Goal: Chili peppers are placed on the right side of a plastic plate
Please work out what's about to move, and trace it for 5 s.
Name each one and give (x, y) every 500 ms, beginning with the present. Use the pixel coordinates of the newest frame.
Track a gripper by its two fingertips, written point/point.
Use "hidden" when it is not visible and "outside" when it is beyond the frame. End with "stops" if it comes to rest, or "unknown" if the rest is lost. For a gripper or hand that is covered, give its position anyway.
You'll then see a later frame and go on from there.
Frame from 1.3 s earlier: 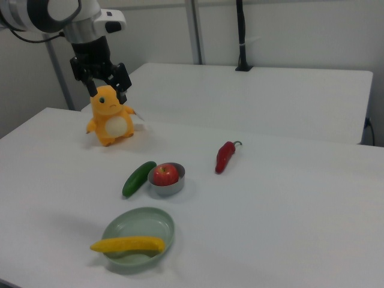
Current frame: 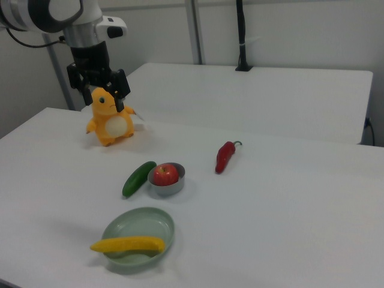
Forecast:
red chili pepper: (225, 156) (225, 156) (225, 156) (225, 156) (225, 156) (225, 156) (225, 156) (223, 142) (221, 125) (204, 124) (188, 141)
black robot gripper: (88, 104)/(120, 111) (114, 102)/(144, 108) (139, 106)/(167, 111) (166, 119)/(192, 123) (192, 131)/(217, 136) (212, 143)/(232, 147) (218, 153)/(231, 156) (217, 140)/(229, 143) (215, 124)/(226, 127) (199, 122)/(210, 126) (181, 141)/(194, 144)

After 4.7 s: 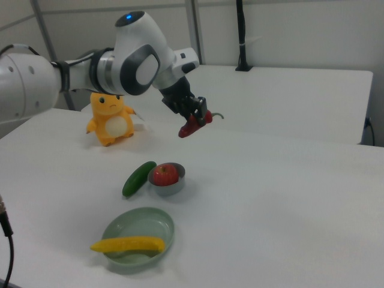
red chili pepper: (196, 123) (180, 157) (163, 192) (167, 215) (177, 234) (187, 253) (189, 258) stops
black robot gripper: (190, 122)/(202, 125) (173, 158)/(187, 160) (155, 194)/(171, 195) (158, 216)/(175, 217) (168, 233)/(185, 235) (178, 250)/(194, 253) (176, 236)/(197, 241) (169, 208)/(197, 215) (158, 178)/(191, 187) (116, 127)/(144, 139) (95, 103)/(122, 115)

